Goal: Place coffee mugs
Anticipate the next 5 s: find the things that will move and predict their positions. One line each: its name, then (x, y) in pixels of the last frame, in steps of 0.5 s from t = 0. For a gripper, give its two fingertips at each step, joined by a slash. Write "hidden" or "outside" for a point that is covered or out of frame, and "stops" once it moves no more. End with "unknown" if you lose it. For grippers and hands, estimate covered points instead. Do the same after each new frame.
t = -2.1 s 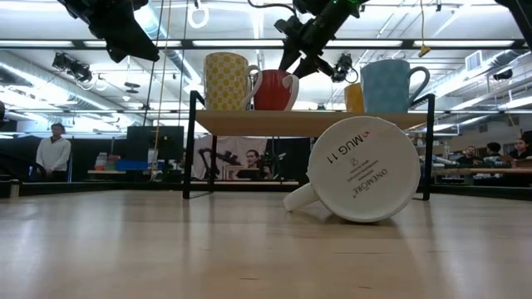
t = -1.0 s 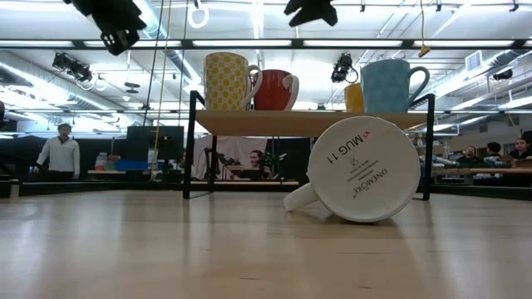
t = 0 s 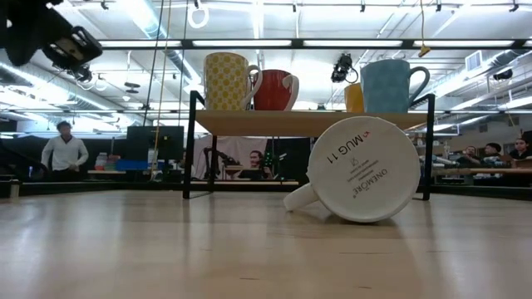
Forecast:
yellow mug with white handle: hidden hidden hidden (84, 103) (183, 124) (175, 140) (175, 150) (179, 152) stops
robot's left gripper: (19, 66)/outside outside outside (100, 115)/(99, 112) (166, 124)/(168, 123) (159, 136)/(161, 135) (163, 136)/(167, 132) (165, 134)/(174, 124) (153, 96)/(155, 82) (126, 68)/(123, 51) (123, 68)/(119, 52)
robot's right gripper: outside outside outside outside outside outside outside outside outside outside/(226, 12) (197, 72)/(207, 79)

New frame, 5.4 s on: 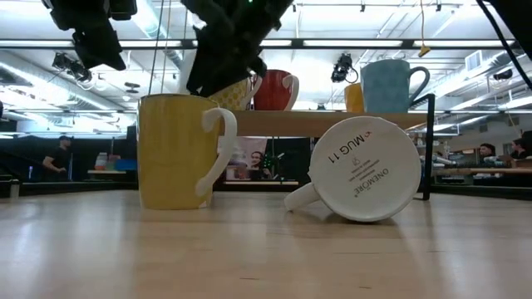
yellow mug with white handle: (180, 152) (180, 152) (183, 152) (187, 151) (194, 138) (232, 70) (281, 23) (317, 23) (324, 45) (326, 67) (320, 88)
robot's right gripper: (194, 91)/(204, 96) (195, 114)/(206, 117) (199, 124)/(207, 126) (202, 122)/(202, 122) (203, 114)/(204, 115) (237, 45)/(237, 46) outside (318, 10)/(319, 10) (329, 35)/(329, 36) (329, 54)/(330, 55) (322, 77)/(322, 77)

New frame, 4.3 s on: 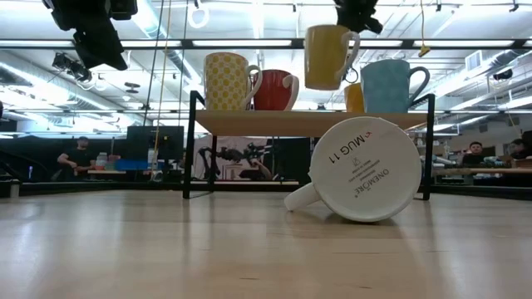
yellow mug with white handle: (328, 57) (321, 82) (320, 91) stops
robot's right gripper: (333, 44)/(333, 44) (323, 71)/(323, 71) (323, 85)/(323, 86) (322, 88)/(323, 88) (322, 88)/(324, 89) (320, 87)/(325, 89) (319, 87)/(326, 90) (315, 82)/(322, 85) (326, 45)/(332, 50) outside outside

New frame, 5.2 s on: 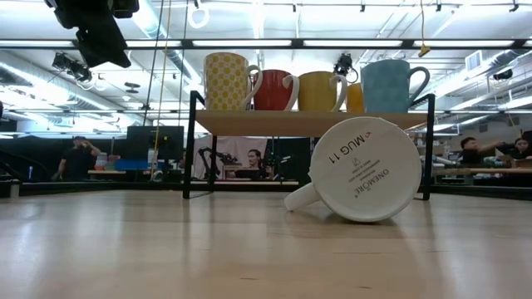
robot's left gripper: (128, 65)/(124, 49) (138, 56)/(134, 38) (138, 56)/(134, 38) (138, 56)/(134, 38) (138, 56)/(134, 38) (140, 54)/(136, 36) stops
robot's right gripper: outside outside (414, 37)/(409, 53) (393, 103)/(391, 114) (370, 114)/(367, 127) (374, 122)/(369, 137) (374, 122)/(369, 136) (374, 121)/(367, 135) (395, 111)/(384, 131) (393, 113)/(385, 131) (392, 116)/(385, 134)

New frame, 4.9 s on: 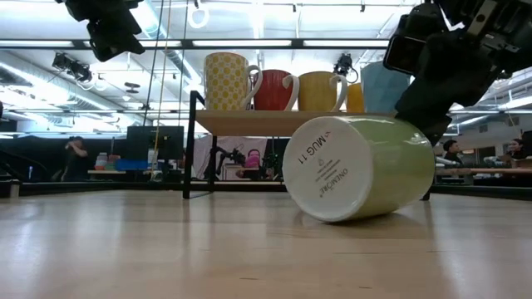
light green mug with white base: (358, 169) (343, 168) (339, 159) (370, 111) (399, 62) (433, 64) (470, 98) (498, 128) (511, 142) (510, 148) (510, 148)
robot's right gripper: (393, 112)/(386, 130) (380, 134)/(372, 153) (361, 150)/(360, 153) (367, 56)/(367, 60) outside outside (475, 56)/(477, 59) (505, 107)/(506, 108) (504, 111)/(507, 114) (491, 113)/(496, 118) (485, 114)/(493, 122)

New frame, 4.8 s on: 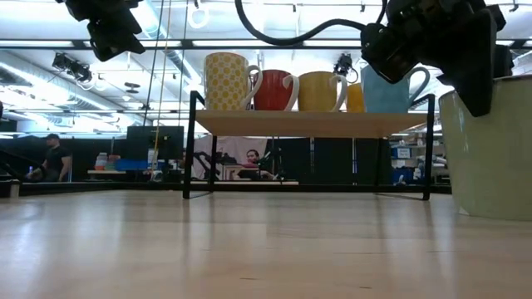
light green mug with white base: (510, 148) (510, 148) (510, 148) (510, 148) (510, 148) (510, 148) (510, 148) (502, 145) (451, 143) (358, 59) (323, 44)
robot's right gripper: (485, 114)/(493, 121) (488, 114)/(491, 123) (481, 84)/(477, 97) (450, 29)/(436, 46) (449, 61)/(422, 66) (456, 91)/(428, 94) (459, 117)/(431, 119) (437, 119)/(435, 119) (405, 119)/(403, 120) (337, 42)/(336, 43) (310, 43)/(310, 43)

